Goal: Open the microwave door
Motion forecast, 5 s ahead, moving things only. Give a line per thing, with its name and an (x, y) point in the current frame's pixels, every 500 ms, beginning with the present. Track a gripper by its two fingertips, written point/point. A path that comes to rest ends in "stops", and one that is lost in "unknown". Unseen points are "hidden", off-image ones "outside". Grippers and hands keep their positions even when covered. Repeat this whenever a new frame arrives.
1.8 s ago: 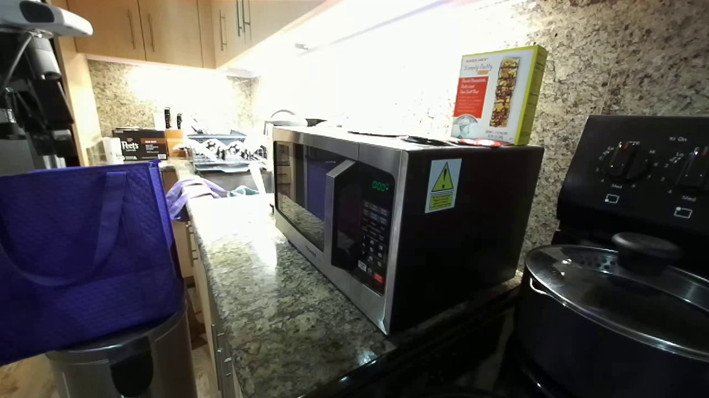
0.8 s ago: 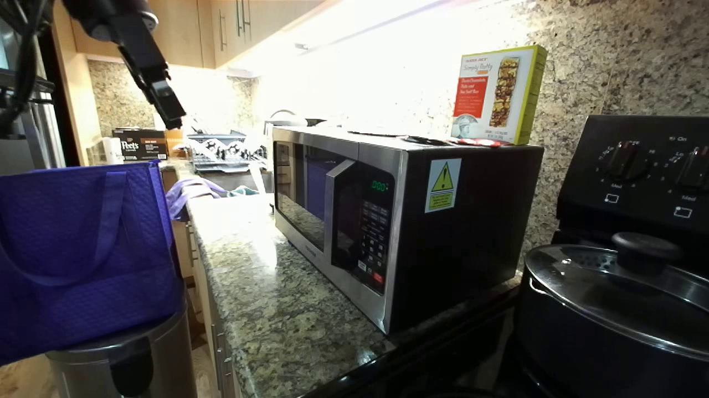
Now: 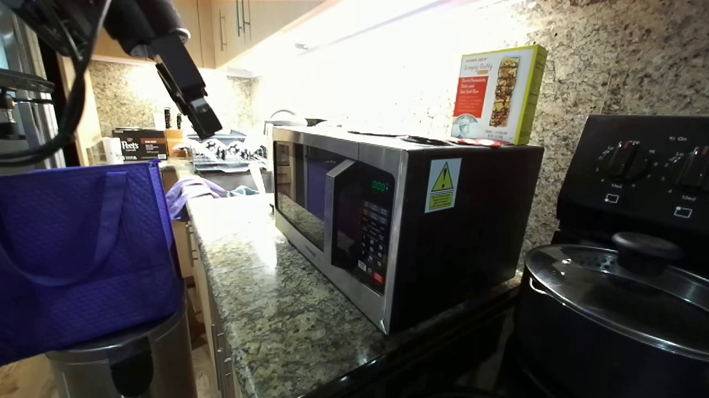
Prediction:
gripper: (215, 133)/(210, 138) (273, 148)/(260, 147) (333, 161)/(308, 159) (349, 177)/(328, 172) (353, 178)/(335, 174) (358, 179)/(327, 172) (362, 184)/(331, 176) (355, 189)/(338, 184) (354, 191)/(344, 187) (352, 191)/(342, 186) (311, 195)/(305, 189)

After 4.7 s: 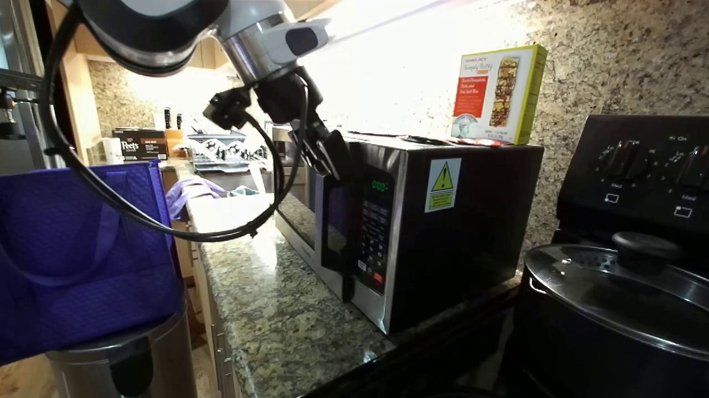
microwave door: (310, 200) (296, 205) stops
gripper: (343, 192)/(335, 187) (289, 192)/(285, 182) (244, 167)/(244, 152) (185, 134)/(194, 130) (191, 110)/(190, 118) (263, 42)/(230, 70) (282, 50)/(243, 75) (311, 108)/(262, 121) (315, 133)/(263, 143) (316, 139)/(262, 149) (318, 138)/(262, 150)

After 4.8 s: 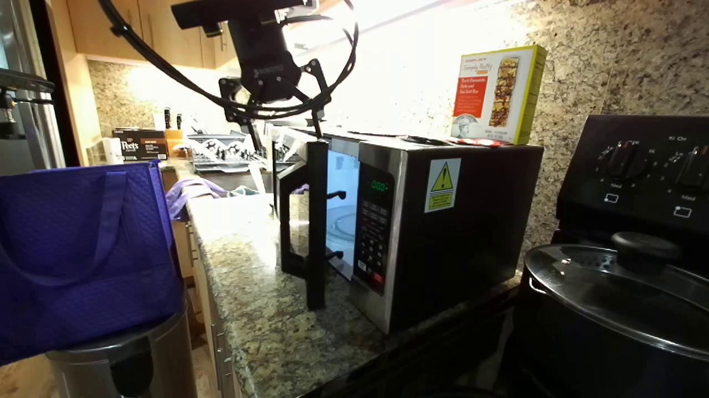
microwave door: (297, 205) (298, 205) (298, 205) (298, 205) (292, 206) (269, 210) (258, 211) (258, 211) (246, 210) (216, 207) (196, 203)
gripper: (317, 139)/(262, 150) (319, 135)/(265, 148) (325, 130)/(273, 146) (336, 144)/(283, 158) (324, 146)/(269, 158) (274, 126)/(219, 129) (279, 120)/(230, 123) (289, 155)/(244, 154) (265, 160)/(221, 153) (225, 145)/(176, 136) (197, 136)/(142, 118)

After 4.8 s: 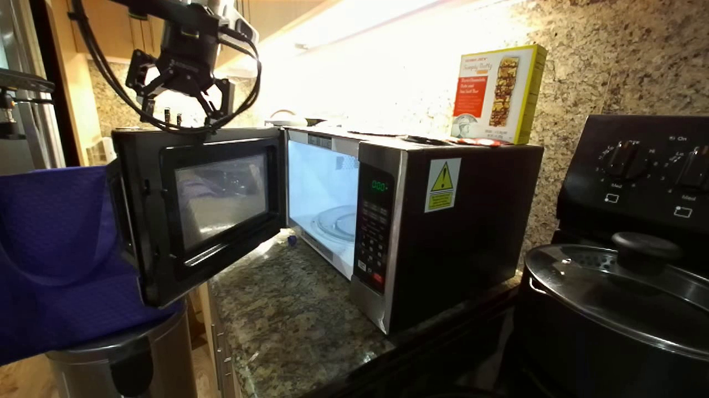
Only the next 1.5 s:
microwave door: (198, 205) (193, 201) (188, 197) (184, 193)
gripper: (203, 140)/(149, 124) (217, 125)/(166, 111) (212, 99)/(171, 88) (190, 93)/(169, 82)

